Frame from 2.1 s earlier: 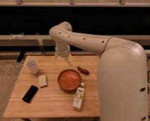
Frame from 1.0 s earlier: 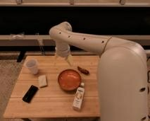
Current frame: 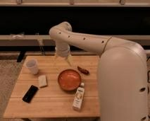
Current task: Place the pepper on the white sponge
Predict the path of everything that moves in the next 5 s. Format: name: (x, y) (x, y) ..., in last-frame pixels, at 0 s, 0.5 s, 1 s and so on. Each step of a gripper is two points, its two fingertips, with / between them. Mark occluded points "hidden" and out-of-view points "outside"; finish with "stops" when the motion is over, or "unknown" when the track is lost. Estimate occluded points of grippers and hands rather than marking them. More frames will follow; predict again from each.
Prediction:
robot's right gripper: (71, 67)/(56, 61) (71, 67)/(56, 61) (77, 66)/(63, 60) (86, 65)/(76, 58) (85, 73)/(77, 64) (86, 75)/(79, 66) (87, 75)/(80, 65) (87, 75)/(81, 66) (86, 73)/(83, 69) (85, 70)/(84, 70) (87, 68)/(87, 68)

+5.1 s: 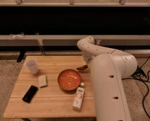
dark red pepper: (83, 68) (80, 63) (71, 63) (61, 66) (51, 69) (45, 73) (42, 76) (39, 79) (39, 80) (40, 80) (40, 80)
robot's right gripper: (89, 67)/(88, 66) (87, 62)/(86, 61) (76, 61)/(75, 61) (65, 65)/(65, 64) (57, 67)/(56, 66) (50, 71)/(49, 71) (47, 74)/(46, 73) (45, 76)/(42, 75) (48, 78)/(37, 75) (50, 79)/(37, 75) (51, 79)/(38, 75)

